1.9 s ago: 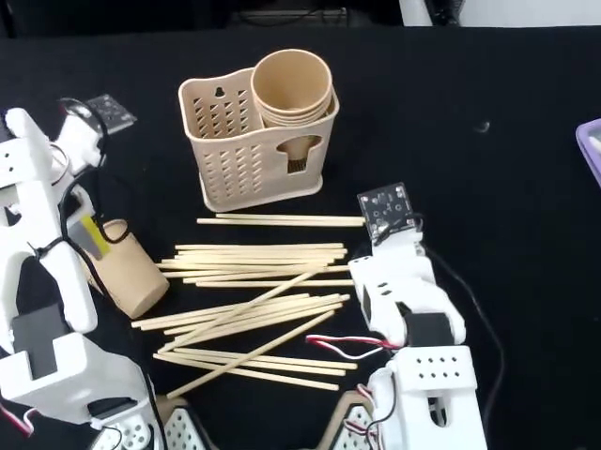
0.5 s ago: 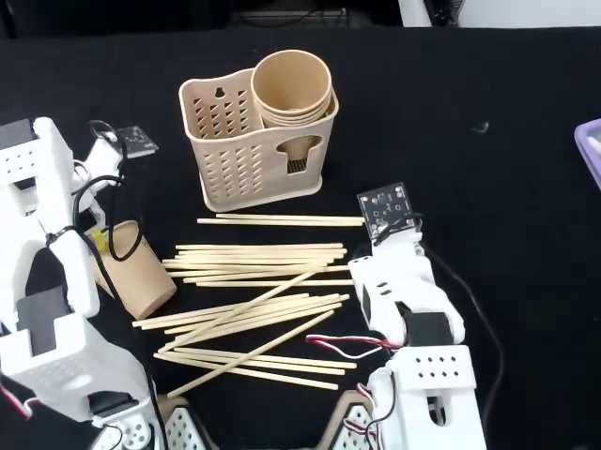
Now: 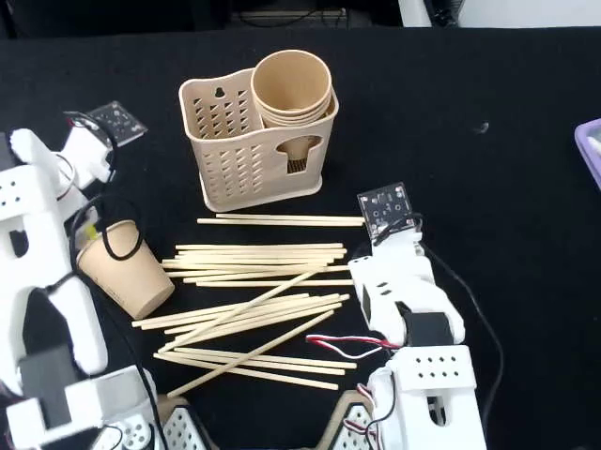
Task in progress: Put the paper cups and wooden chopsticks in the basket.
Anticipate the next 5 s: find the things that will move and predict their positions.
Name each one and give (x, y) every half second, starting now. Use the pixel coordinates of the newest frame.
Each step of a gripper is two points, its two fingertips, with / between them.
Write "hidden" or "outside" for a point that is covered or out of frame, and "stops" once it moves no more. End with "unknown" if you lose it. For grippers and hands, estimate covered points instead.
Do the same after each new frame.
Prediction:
brown paper cup: (126, 268) (128, 269) (132, 268) (132, 267) (130, 266) (139, 268) (162, 274) (181, 278) (182, 278) stops
left gripper: (98, 242)/(85, 251) (103, 254)/(86, 265) (105, 260)/(90, 269) (88, 255)/(75, 264) (77, 246)/(57, 260) (101, 248)/(76, 263) (141, 262)/(119, 276) (172, 272)/(153, 284) (177, 273)/(155, 285) (178, 273)/(154, 286) (169, 267)/(149, 279)

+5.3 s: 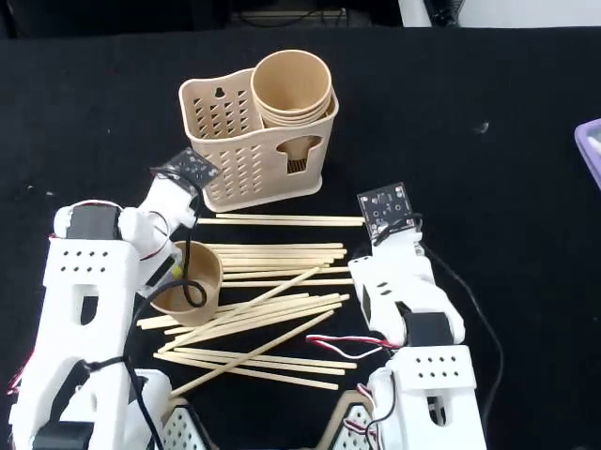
brown paper cup: (186, 283) (150, 200) (215, 61) (268, 62) (305, 89) (298, 85) (294, 86) stops
left gripper: (176, 277)/(160, 285) (130, 192)/(116, 199) (184, 65)/(171, 74) (240, 68)/(227, 76) (284, 97)/(270, 103) (287, 72)/(261, 88) (294, 42)/(260, 67) (299, 25)/(265, 52) (283, 90)/(263, 96) (305, 101)/(289, 107) (208, 113)/(193, 121)

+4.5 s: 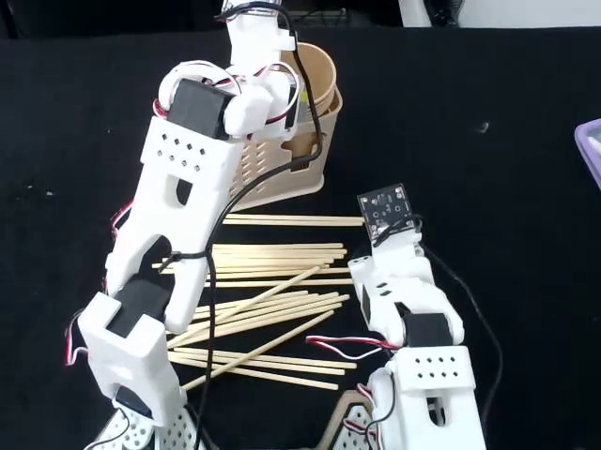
wooden chopstick: (251, 354) (251, 354) (251, 354) (251, 354) (251, 354) (267, 345) (294, 331) (333, 309) (392, 278) (344, 191) (269, 89)
wooden chopstick: (266, 358) (266, 358) (266, 358) (266, 358) (266, 358) (279, 347) (301, 327) (339, 305) (399, 279) (349, 192) (271, 90)
wooden chopstick: (254, 363) (254, 363) (254, 363) (254, 363) (254, 363) (268, 350) (291, 328) (330, 305) (393, 280) (347, 194) (273, 94)
wooden chopstick: (242, 307) (242, 307) (242, 307) (242, 307) (242, 307) (241, 301) (238, 291) stops
wooden chopstick: (257, 325) (257, 325) (257, 325) (257, 325) (257, 325) (259, 320) (261, 311) (262, 309) (260, 319) stops
wooden chopstick: (252, 314) (252, 314) (252, 314) (252, 314) (252, 314) (252, 311) (252, 305) stops
wooden chopstick: (263, 318) (263, 318) (263, 318) (263, 318) (263, 318) (264, 312) (265, 304) (266, 296) (267, 292) stops
left gripper: (305, 101)/(289, 107) (208, 113)/(193, 121) (143, 189)/(129, 197) (129, 254)/(117, 261) (131, 265)/(120, 272) stops
right gripper: (359, 251)/(370, 247) (361, 247)/(373, 243) (331, 288)/(340, 279) (296, 347)/(302, 318) (294, 373)/(300, 325) (317, 363)/(322, 320) (346, 339)/(350, 315) (378, 315)/(381, 303) (414, 291)/(419, 280) (356, 210)/(365, 201) (276, 114)/(289, 109)

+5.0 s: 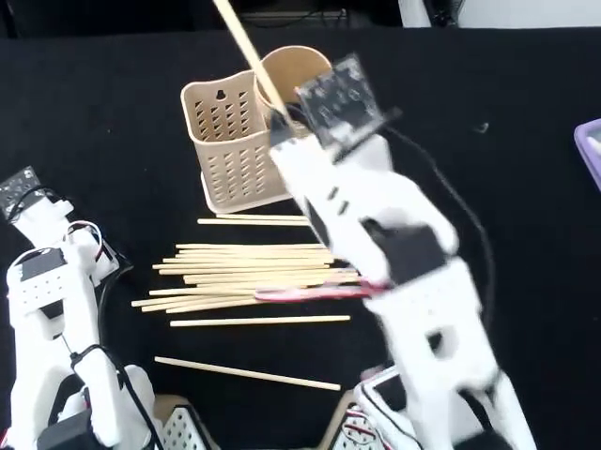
wooden chopstick: (269, 89) (255, 80) (288, 101) (384, 197) (416, 253) (407, 270) (401, 277) (398, 270) (406, 259) (427, 204) (354, 107)
wooden chopstick: (271, 90) (257, 81) (291, 101) (387, 198) (419, 255) (413, 270) (407, 277) (402, 272) (408, 261) (429, 206) (356, 108)
wooden chopstick: (273, 94) (259, 85) (290, 105) (385, 202) (418, 259) (410, 274) (404, 281) (400, 275) (407, 265) (429, 210) (354, 112)
right gripper: (276, 114)/(289, 109) (258, 100)/(272, 95) (306, 142)/(320, 135) (403, 241)/(415, 234) (420, 278)/(435, 271) (407, 286)/(429, 275) (398, 286)/(421, 274) (394, 274)/(411, 266) (401, 259)/(412, 254) (423, 209)/(435, 204) (346, 109)/(362, 105)

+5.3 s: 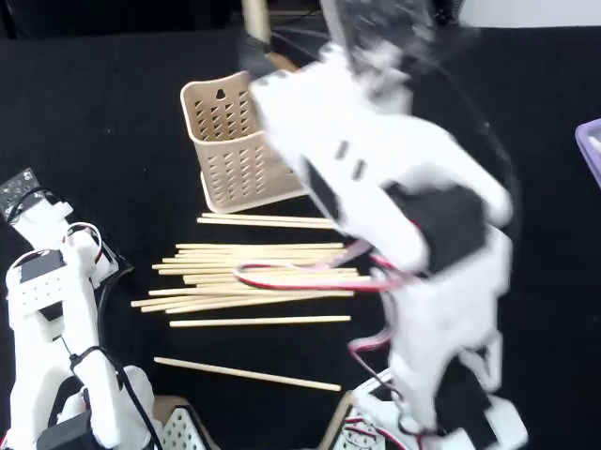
wooden chopstick: (261, 42) (201, 38) (211, 80) (216, 124) stops
wooden chopstick: (264, 43) (202, 39) (223, 80) (243, 120) stops
wooden chopstick: (260, 47) (202, 43) (209, 56) hidden hidden (267, 133) stops
wooden chopstick: (237, 289) (237, 289) (237, 289) (237, 289) (237, 289) (237, 288) (237, 286) (237, 279) (238, 271) stops
wooden chopstick: (284, 282) (284, 282) (284, 282) (284, 282) (284, 282) (282, 283) (274, 287) (283, 282) (291, 278) (294, 276) (303, 269)
wooden chopstick: (269, 274) (269, 274) (269, 274) (269, 274) (269, 274) (268, 275) (263, 282) (269, 278) (276, 275) (278, 272) (289, 262)
wooden chopstick: (253, 302) (253, 302) (253, 302) (253, 302) (253, 302) (252, 300) (250, 293) (281, 300) (311, 306) (317, 307) (317, 307)
wooden chopstick: (267, 292) (267, 292) (267, 292) (267, 292) (267, 292) (266, 292) (265, 292) (299, 299) (333, 307) (340, 308) (340, 308)
right gripper: (248, 37)/(269, 34) (189, 19)/(205, 15) (192, 46)/(217, 38) (206, 112)/(241, 95) (258, 224)/(279, 196) (300, 312)/(310, 279) (306, 304)/(312, 289) (327, 306)/(334, 288) (349, 309)/(356, 287) (344, 302)/(352, 280) (350, 292)/(356, 281)

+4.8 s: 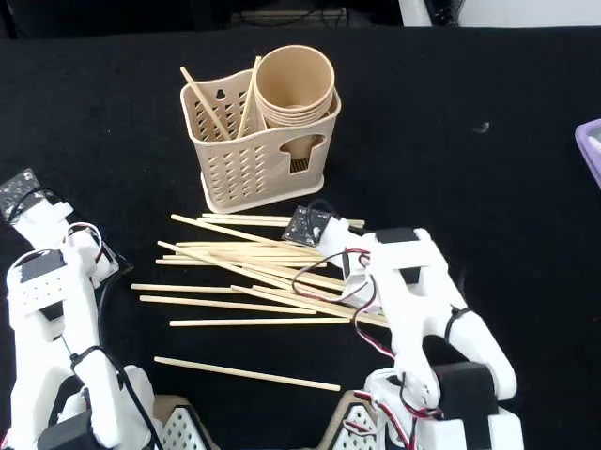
wooden chopstick: (295, 275) (315, 260) (348, 266) (330, 225) (278, 152) (225, 80) (211, 67) (223, 98) (238, 139) (239, 150) (239, 150)
wooden chopstick: (279, 269) (304, 252) (325, 252) (306, 207) (261, 134) (216, 61) (205, 49) (212, 88) (220, 122) stops
right gripper: (346, 293)/(350, 282) (357, 291)/(363, 280) (384, 294)/(391, 284) (354, 246)/(364, 236) (287, 164)/(300, 153) (220, 82)/(236, 70) (203, 74)/(220, 68) (208, 95)/(229, 87) (241, 156)/(265, 146) (276, 259)/(295, 242) (300, 319)/(317, 286)

